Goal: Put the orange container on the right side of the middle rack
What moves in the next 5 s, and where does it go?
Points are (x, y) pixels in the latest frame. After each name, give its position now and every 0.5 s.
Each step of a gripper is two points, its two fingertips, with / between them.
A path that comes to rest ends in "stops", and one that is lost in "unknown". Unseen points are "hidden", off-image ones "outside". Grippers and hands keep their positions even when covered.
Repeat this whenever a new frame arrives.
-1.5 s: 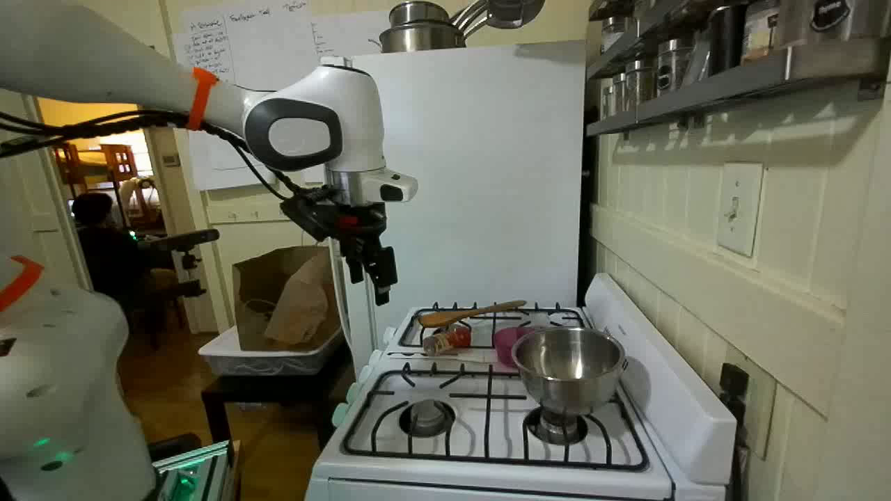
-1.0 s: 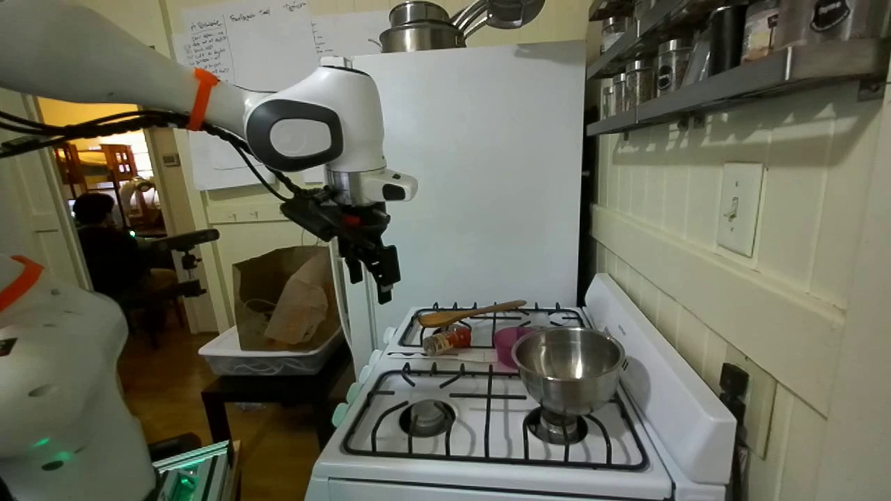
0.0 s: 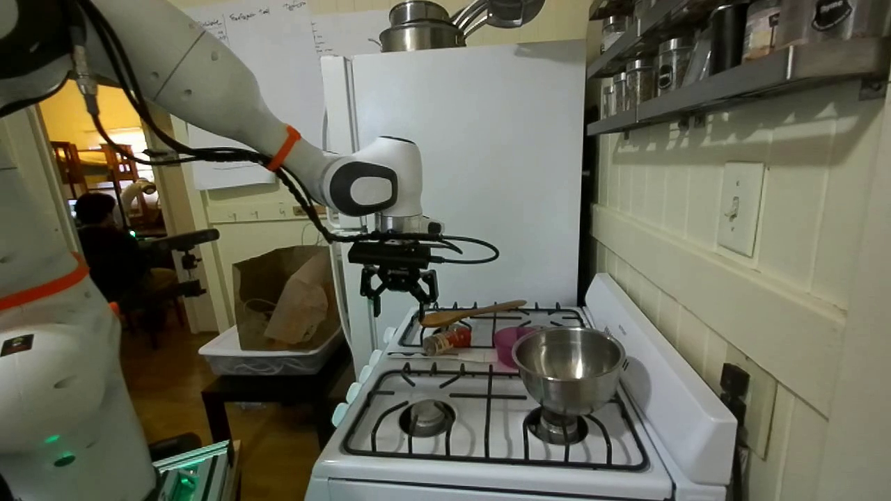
spice bottle with orange cap: (447, 341) (447, 341) (447, 341) (447, 341) (447, 341) (447, 341) (448, 339) (457, 303) (474, 247) (488, 183) (491, 151)
gripper: (420, 320)/(379, 316) (423, 320)/(382, 316) (431, 326)/(392, 321) (455, 335)/(420, 330) (469, 337)/(437, 332) (464, 346)/(440, 341) (459, 346)/(445, 343) (467, 312)/(452, 313) (487, 241)/(474, 251) (503, 177)/(495, 195) (502, 133)/(498, 156)

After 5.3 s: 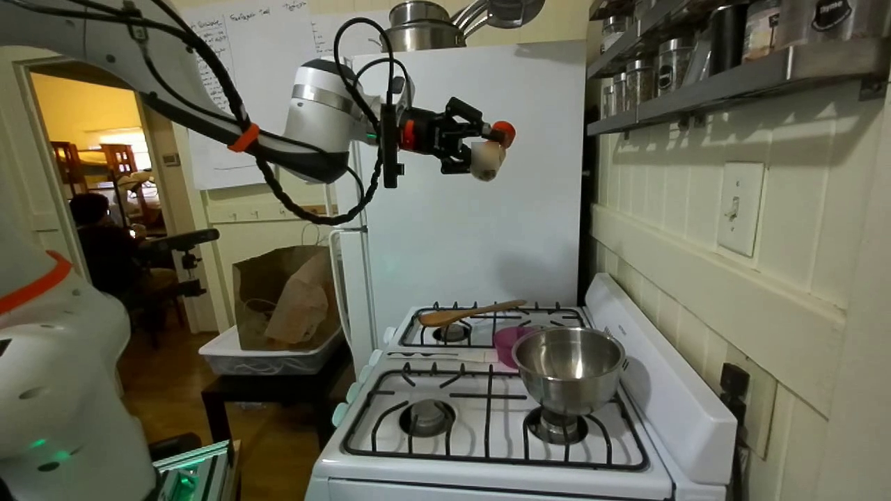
spice bottle with orange cap: (491, 150) (513, 89) (535, 28) (564, 5) hidden hidden hidden (574, 0) hidden hidden hidden
gripper: (504, 138)/(500, 160) (527, 100)/(526, 126) outside/(546, 34) outside outside outside outside outside outside outside outside

